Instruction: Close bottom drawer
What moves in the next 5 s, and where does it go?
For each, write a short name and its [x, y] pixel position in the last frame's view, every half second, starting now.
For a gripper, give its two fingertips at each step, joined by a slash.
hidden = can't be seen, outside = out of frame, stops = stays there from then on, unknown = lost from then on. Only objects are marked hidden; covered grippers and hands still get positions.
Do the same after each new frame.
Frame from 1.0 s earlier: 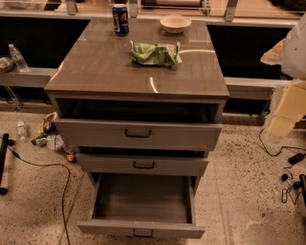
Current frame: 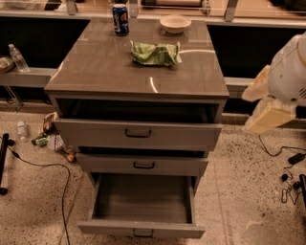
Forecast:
robot gripper with yellow fingers: [244, 97]/[247, 129] [222, 135]/[224, 148] [212, 148]/[214, 154] [204, 164]/[205, 170] [196, 180]/[197, 186] [180, 194]/[181, 199] [175, 197]/[176, 202] [179, 201]/[179, 206] [188, 213]/[188, 217] [191, 220]/[192, 224] [190, 224]/[191, 229]

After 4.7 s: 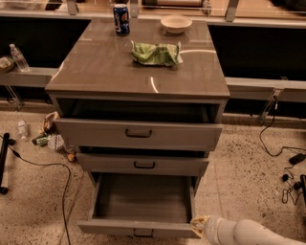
gray drawer with black handle: [142, 206] [142, 206] [142, 206] [142, 206] [142, 206] [143, 204] [143, 201] [143, 198] [144, 193] [144, 189] [144, 187]
robot gripper with yellow fingers: [191, 222]/[191, 226] [190, 226]/[190, 230] [186, 230]/[186, 234] [181, 236]/[181, 239] [176, 241]/[176, 243] [171, 234]/[171, 237] [166, 227]/[166, 230] [164, 220]/[164, 223] [165, 211]/[165, 215] [167, 203]/[166, 206] [167, 196]/[166, 199]

